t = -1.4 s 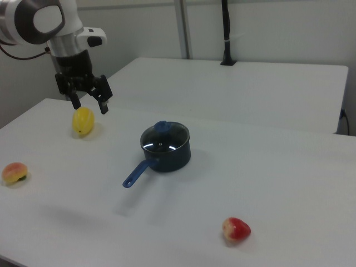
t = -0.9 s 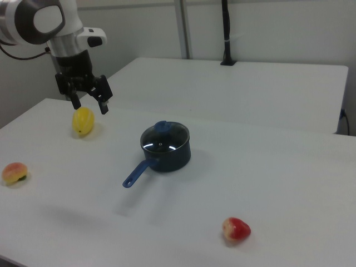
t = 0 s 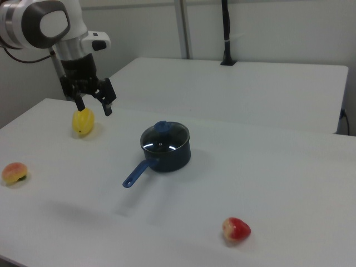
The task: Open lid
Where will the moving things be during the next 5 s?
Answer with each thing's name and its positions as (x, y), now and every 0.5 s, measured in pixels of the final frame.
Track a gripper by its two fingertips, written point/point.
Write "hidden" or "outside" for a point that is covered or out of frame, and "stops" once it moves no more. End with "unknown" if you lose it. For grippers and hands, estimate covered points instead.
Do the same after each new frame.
gripper: (109, 114)/(84, 110) (123, 99)/(100, 95) (145, 93)/(124, 87) (159, 105)/(141, 98) (169, 116)/(153, 112) (177, 128)/(161, 124) (173, 127)/(159, 121) (173, 129)/(159, 122) (171, 131)/(157, 124) (170, 135)/(159, 130) (170, 136)/(160, 131)

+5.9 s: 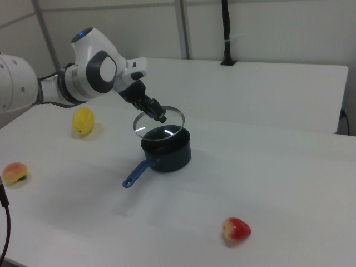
glass lid with blue knob: (159, 123) (128, 145) (97, 166) (88, 183) (94, 195) (101, 206) (104, 206) (108, 206) stops
gripper: (165, 121)/(155, 117) (144, 128)/(132, 126) (106, 152)/(91, 153) (91, 186)/(75, 188) (96, 202)/(80, 204) (112, 200)/(96, 200) (115, 201)/(100, 201) (115, 202)/(99, 202) (113, 199)/(89, 199) (83, 152)/(60, 153) (85, 111)/(62, 110)

